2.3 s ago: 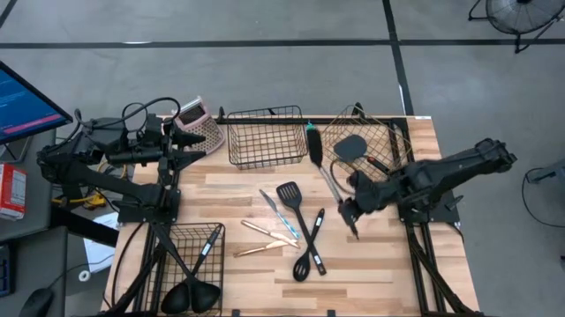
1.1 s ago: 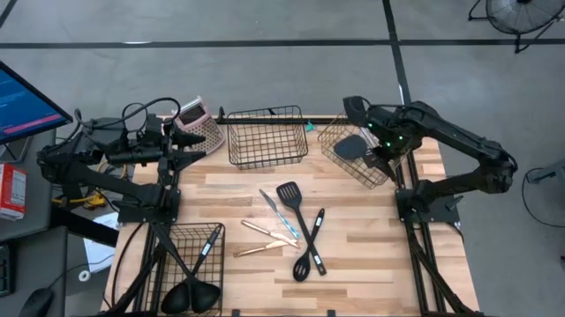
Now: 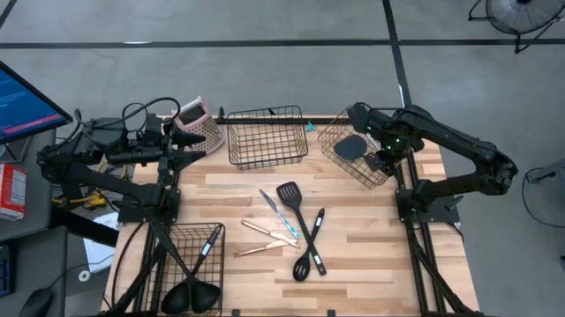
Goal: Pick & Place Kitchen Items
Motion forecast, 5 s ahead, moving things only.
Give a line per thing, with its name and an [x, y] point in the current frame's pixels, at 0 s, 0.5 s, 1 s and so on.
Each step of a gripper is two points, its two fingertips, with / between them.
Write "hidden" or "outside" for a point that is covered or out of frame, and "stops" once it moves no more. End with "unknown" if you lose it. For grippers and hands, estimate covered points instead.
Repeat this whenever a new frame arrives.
black slotted spatula: [300, 220] [300, 220] [300, 220] [300, 220] [300, 220] [300, 220] [300, 220] [300, 220] [293, 222] [284, 225] [278, 226]
black slotted spoon: [308, 249] [308, 249] [308, 249] [308, 249] [308, 249] [308, 249] [308, 249] [308, 249] [312, 245] [317, 240] [316, 238]
robot's right gripper: [385, 164]/[390, 162] [383, 163]/[390, 160] [372, 148]/[385, 143] [365, 190]/[378, 182] [358, 241]/[371, 231] [319, 254]/[331, 245] [306, 242]/[318, 233] [307, 246]/[319, 239] [314, 243]/[318, 240] [315, 235]/[317, 234] [312, 220]/[312, 220]

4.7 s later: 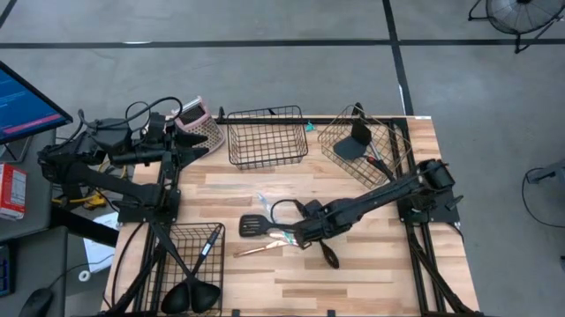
robot's left gripper: [208, 139]/[209, 149] [208, 139]/[209, 149] [208, 139]/[209, 149] [208, 139]/[209, 150] [208, 139]/[209, 150] [208, 140]/[209, 151] [224, 150]/[227, 164] [276, 188]/[274, 205] [298, 200]/[295, 216] [307, 195]/[304, 209] [305, 207]/[301, 220]
robot's right gripper: [314, 230]/[315, 230] [312, 215]/[312, 215] [312, 236]/[318, 230] [312, 248]/[322, 237] [318, 241]/[319, 239] [317, 235]/[317, 235] [324, 236]/[324, 236] [339, 244]/[339, 244] [342, 260]/[343, 258] [346, 267]/[347, 265] [346, 267]/[347, 265]

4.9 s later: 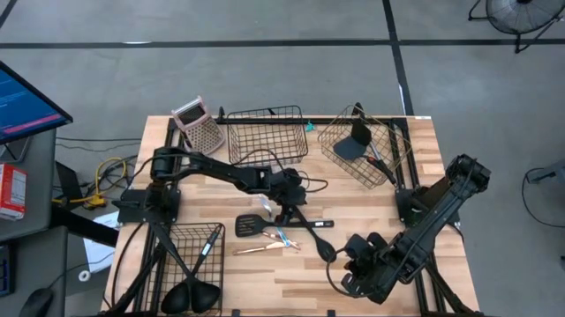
black slotted spoon: [314, 235] [316, 231] [317, 226] [289, 228] [262, 229] [234, 231] [194, 256] [187, 269] [189, 269] [192, 271] [193, 272]
robot's left gripper: [306, 205]/[302, 218] [303, 209]/[299, 221] [300, 212]/[298, 218] [299, 212]/[298, 215] [277, 195]/[276, 198] [211, 218]/[209, 222] [176, 238]/[173, 241] [166, 240]/[162, 243] [168, 239]/[164, 242] [172, 236]/[166, 246] [173, 235]/[169, 251]
robot's right gripper: [346, 267]/[347, 265] [346, 267]/[347, 265] [345, 268]/[345, 267] [344, 270]/[344, 269] [351, 285]/[351, 283] [351, 285]/[352, 284] [348, 282]/[349, 280] [346, 278]/[346, 277] [343, 268]/[344, 267] [325, 251]/[331, 235] [294, 230]/[296, 211]

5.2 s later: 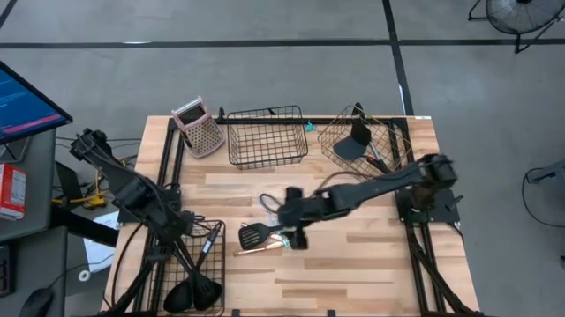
black slotted spatula: [279, 228] [278, 226] [277, 224] [273, 223] [285, 200] [326, 168] [354, 150] [367, 144] [366, 149] [364, 154] [364, 157]
robot's left gripper: [175, 239]/[172, 254] [196, 243]/[193, 258] [220, 239]/[216, 254] [221, 240]/[219, 251] [221, 245]/[218, 250] [210, 237]/[210, 238] [208, 235]/[207, 235] [207, 236]/[207, 236] [207, 236]/[207, 236] [211, 229]/[210, 229] [216, 218]/[211, 227]
robot's right gripper: [281, 234]/[280, 216] [268, 232]/[267, 215] [269, 233]/[269, 219] [267, 227]/[268, 224] [274, 209]/[275, 206] [317, 164]/[316, 162] [354, 133]/[357, 131] [362, 144]/[364, 141] [361, 145]/[364, 142] [359, 147]/[365, 140] [358, 164]/[368, 155]

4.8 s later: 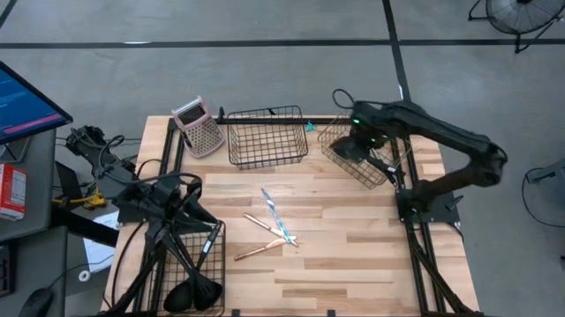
blue-handled knife: [275, 216] [275, 216] [275, 216] [275, 216] [275, 216] [275, 216] [274, 217] [270, 219] [262, 212] [260, 178] [256, 145]
robot's left gripper: [214, 222]/[210, 228] [218, 215]/[212, 225] [222, 205]/[218, 215] [215, 209]/[208, 219] [201, 206]/[193, 216] [200, 205]/[192, 216] [200, 205]/[192, 215] [197, 208]/[188, 218] [187, 205]/[177, 215] [177, 202]/[166, 212] [169, 211]/[156, 220]
robot's right gripper: [358, 151]/[368, 141] [359, 200]/[368, 189] [325, 261]/[334, 249] [284, 253]/[294, 242] [277, 230]/[286, 219] [275, 230]/[284, 219] [280, 229]/[282, 227] [277, 232]/[278, 231] [272, 223]/[273, 222] [269, 192]/[270, 191] [266, 157]/[266, 156]

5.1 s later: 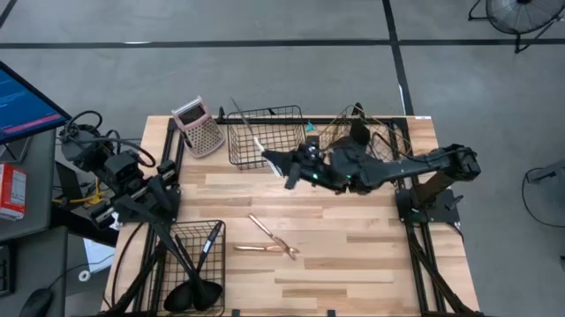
blue-handled knife: [255, 139] [259, 136] [263, 133] [264, 137] [266, 139] [271, 140] [270, 144] stops
robot's left gripper: [169, 211]/[156, 220] [177, 199]/[166, 210] [184, 187]/[175, 198] [185, 184]/[177, 195] [185, 184]/[177, 195] [185, 184]/[178, 195] [187, 184]/[179, 195] [188, 185]/[180, 196] [189, 182]/[182, 193] [190, 181]/[182, 196] [189, 186]/[179, 200]
robot's right gripper: [264, 152]/[265, 151] [275, 127]/[275, 126] [273, 137]/[274, 136] [270, 142]/[271, 141] [275, 140]/[275, 139] [276, 143]/[277, 142] [276, 147]/[277, 145] [276, 147]/[277, 143] [274, 138]/[279, 125] [296, 231]/[302, 217] [288, 254]/[292, 239]

